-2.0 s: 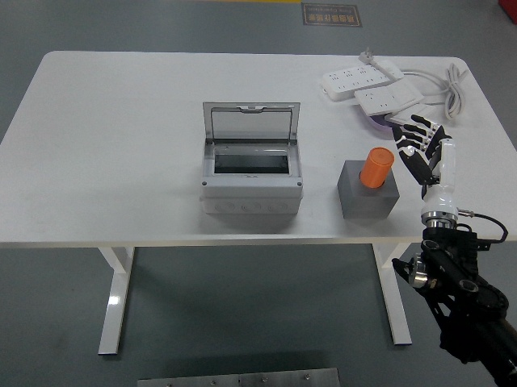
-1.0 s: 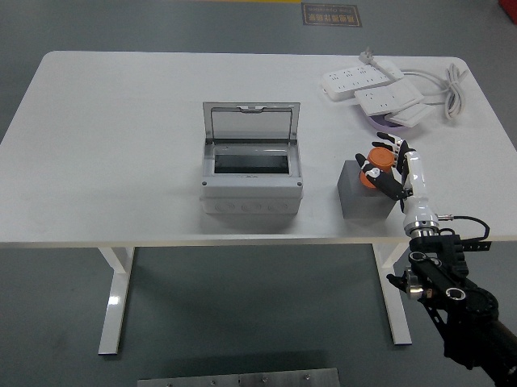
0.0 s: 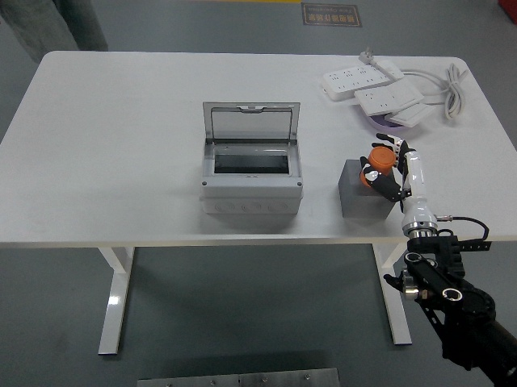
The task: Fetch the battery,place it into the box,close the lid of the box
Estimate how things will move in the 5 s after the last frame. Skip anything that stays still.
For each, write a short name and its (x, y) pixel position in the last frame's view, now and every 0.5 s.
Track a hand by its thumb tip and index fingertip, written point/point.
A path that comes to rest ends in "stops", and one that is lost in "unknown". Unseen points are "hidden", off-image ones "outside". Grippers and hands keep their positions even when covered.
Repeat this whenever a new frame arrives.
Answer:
orange cylindrical battery: (377, 167) (381, 171) (385, 175) (383, 163) (371, 126) (327, 110) (302, 123) (281, 126) (262, 127) (267, 131) (269, 135)
gray holder block: (368, 189) (371, 193) (374, 202) stops
robot hand: (363, 158)/(377, 135) (367, 156)/(370, 149) (368, 153)/(368, 150) (365, 140)/(366, 137) (347, 108)/(346, 103) (296, 110)/(294, 103) (275, 127)/(271, 117) (255, 132)/(250, 123) (234, 131)/(230, 123) (240, 134)/(237, 125) (243, 136)/(239, 127)
human hand on the left: outside (65, 47)/(58, 53) (119, 36)/(116, 44) (164, 33)/(162, 43) (157, 48)/(153, 52) (162, 50)/(157, 58) stops
human hand on the right: outside (191, 2)/(197, 8) (271, 48)/(276, 52) (279, 62)/(288, 67) (273, 66)/(288, 68) (272, 67)/(288, 68) (249, 97)/(245, 113) (242, 110)/(239, 132) (242, 110)/(240, 132) (241, 108)/(240, 131) (239, 105)/(241, 131)

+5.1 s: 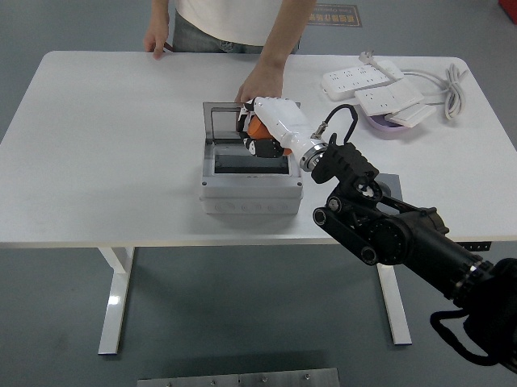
orange cylindrical battery: (269, 135) (259, 142) (250, 143) (254, 143) (258, 141) (259, 141) (257, 141) (261, 158) (261, 174) hidden hidden
robot hand: (243, 136)/(240, 127) (232, 145)/(228, 135) (222, 146)/(217, 139) (228, 145)/(224, 137) (232, 145)/(227, 135) (235, 147)/(227, 134) (234, 146)/(223, 131) (231, 145)/(222, 128) (221, 145)/(216, 124) (217, 130)/(221, 107) (220, 103)/(235, 81)

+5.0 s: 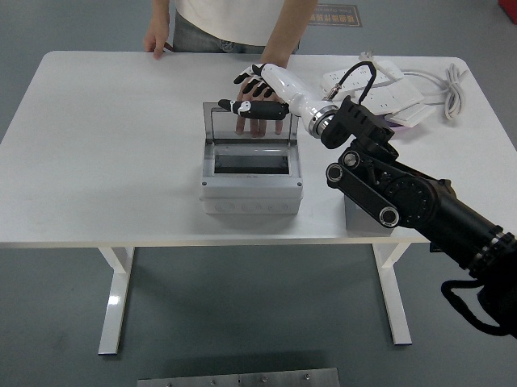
transparent box lid: (251, 123) (251, 123) (252, 123) (251, 125) (250, 129) (249, 140) (252, 169) stops
robot hand: (220, 103)/(235, 81) (217, 92)/(236, 69) (220, 111)/(238, 91) (217, 122)/(237, 99) (211, 132)/(232, 106) (205, 142)/(226, 115) (205, 140)/(226, 120) (212, 134)/(234, 113) (251, 119)/(274, 110) (341, 77)/(345, 88) (459, 16)/(436, 36)
human hand on the left: (162, 50)/(157, 58) (162, 50)/(157, 58) (163, 50)/(158, 58) (162, 51)/(156, 59) (160, 50)/(155, 59) (159, 49)/(153, 57) (159, 49)/(153, 57) (159, 49)/(153, 57) (160, 49)/(154, 58) (120, 26)/(115, 33) (65, 0)/(59, 3)
human hand on the right: (240, 106)/(239, 133) (240, 106)/(239, 133) (241, 106)/(240, 134) (241, 108)/(240, 134) (239, 106)/(238, 133) (237, 103)/(237, 132) (237, 103)/(236, 132) (237, 103)/(236, 132) (235, 104)/(236, 132) (198, 91)/(205, 107) (147, 67)/(158, 70)

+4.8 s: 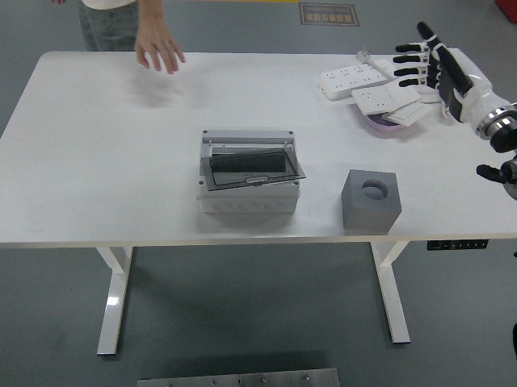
robot hand: (420, 24)/(397, 48) (515, 3)/(494, 19) (515, 24)/(482, 24) (487, 36)/(475, 26) (459, 53)/(481, 25) (481, 39)/(490, 22) (515, 20)/(492, 21) (515, 18)/(488, 20) (515, 16)/(482, 18) (513, 14)/(475, 17) (506, 17)/(467, 22)

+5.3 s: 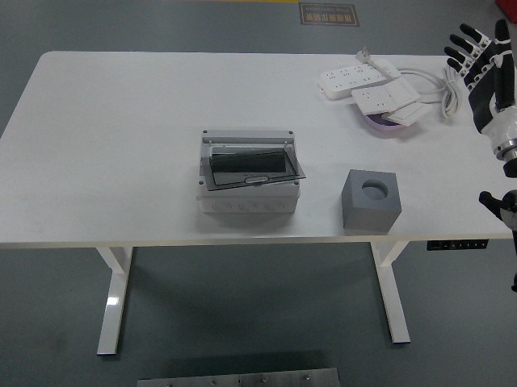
robot hand: (501, 21)/(461, 27) (497, 21)/(458, 28) (497, 18)/(460, 25) (487, 19)/(460, 23) (484, 20)/(460, 23) (487, 18)/(459, 23) (490, 18)/(459, 24) (488, 19)/(457, 25) (468, 28)/(456, 26) (444, 46)/(459, 23) (443, 47)/(461, 22)

